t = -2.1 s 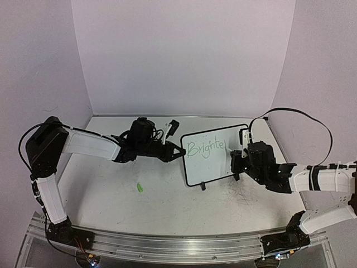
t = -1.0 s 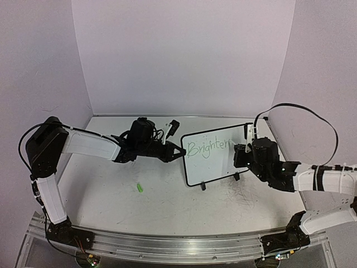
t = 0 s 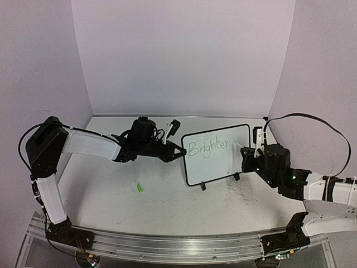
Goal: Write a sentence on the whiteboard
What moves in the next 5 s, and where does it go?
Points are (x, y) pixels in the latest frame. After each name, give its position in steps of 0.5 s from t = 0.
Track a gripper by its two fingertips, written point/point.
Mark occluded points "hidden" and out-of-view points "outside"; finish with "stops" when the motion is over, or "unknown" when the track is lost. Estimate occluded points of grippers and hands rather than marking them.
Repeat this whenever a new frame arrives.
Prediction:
white marker with green tip: (243, 150) (241, 149) (239, 150) (240, 149) (247, 147) (244, 144) (229, 154) (210, 173) (206, 171) (202, 171) (200, 172)
robot's right gripper: (242, 149)/(243, 149) (240, 150)/(241, 150) (239, 151)/(240, 151) (239, 150)/(240, 150) (247, 148)/(248, 148) (244, 148)/(245, 148) (230, 151)/(231, 151) (208, 174)/(209, 174) (209, 165)/(209, 165) (201, 174)/(201, 173) (199, 170)/(199, 169)

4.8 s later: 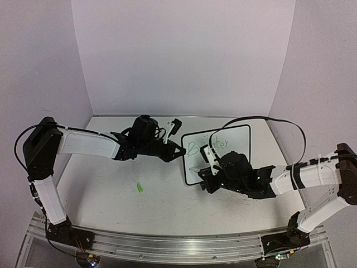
robot's right gripper: (200, 173)/(201, 173) (199, 169)/(200, 169) (199, 171)/(200, 170) (199, 176)/(200, 176) (200, 178)/(201, 178) (198, 174)/(199, 174) (198, 176)/(199, 176) (201, 175)/(202, 174) (218, 153)/(219, 153) (203, 169)/(204, 168) (201, 171)/(202, 171)

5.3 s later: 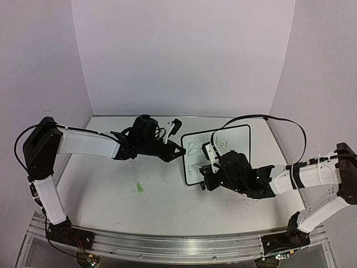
white marker with green tip: (201, 169) (201, 170) (202, 175) (202, 172) (204, 168) (204, 172) (202, 171) (201, 170) (201, 172) (201, 175) (200, 177)
robot's right gripper: (202, 169)/(202, 169) (202, 169)/(203, 169) (202, 176)/(203, 175) (202, 174)/(203, 173) (205, 169)/(206, 169) (204, 174)/(205, 173) (201, 170)/(202, 169) (201, 170)/(202, 170) (202, 173)/(203, 173) (201, 176)/(202, 176) (201, 178)/(202, 178)

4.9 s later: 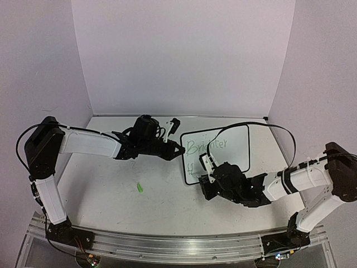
white marker with green tip: (200, 178) (200, 177) (201, 175) (202, 172) (202, 173) (202, 175) (208, 168) (209, 171) (209, 172) (207, 171) (205, 173)
robot's right gripper: (201, 179)/(202, 178) (200, 177)/(201, 177) (201, 175)/(202, 175) (203, 173)/(204, 172) (204, 173)/(204, 173) (204, 176)/(205, 176) (208, 168)/(209, 168) (209, 171)/(210, 171) (209, 172)/(210, 172) (207, 171)/(208, 171) (206, 174)/(207, 174)

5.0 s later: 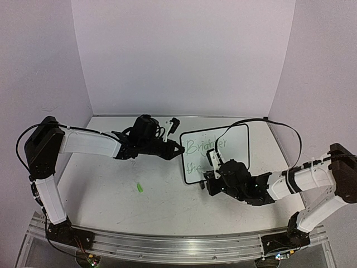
white marker with green tip: (205, 174) (206, 175) (207, 173) (208, 170) (208, 171) (210, 168) (210, 167) (210, 169) stops
robot's right gripper: (206, 174)/(207, 174) (207, 176)/(208, 176) (208, 173)/(209, 173) (209, 170)/(210, 169) (209, 173)/(210, 172) (210, 172)/(211, 171) (210, 169)/(211, 168) (211, 170)/(212, 169) (211, 171)/(212, 171) stops

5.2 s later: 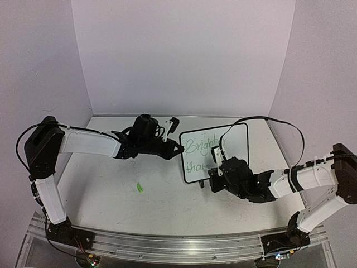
white marker with green tip: (209, 171) (211, 168) (213, 167) (214, 170) (219, 167) (219, 165) (218, 165) (218, 166) (219, 167) (220, 162) (220, 160)
robot's right gripper: (210, 171)/(211, 171) (212, 168)/(213, 167) (213, 168)/(214, 168) (213, 172)/(214, 172) (220, 166)/(221, 166) (219, 167)/(220, 167) (218, 165)/(219, 165) (218, 168)/(219, 167) (220, 169)/(221, 169) (221, 164)/(222, 164) (220, 162)/(221, 162)

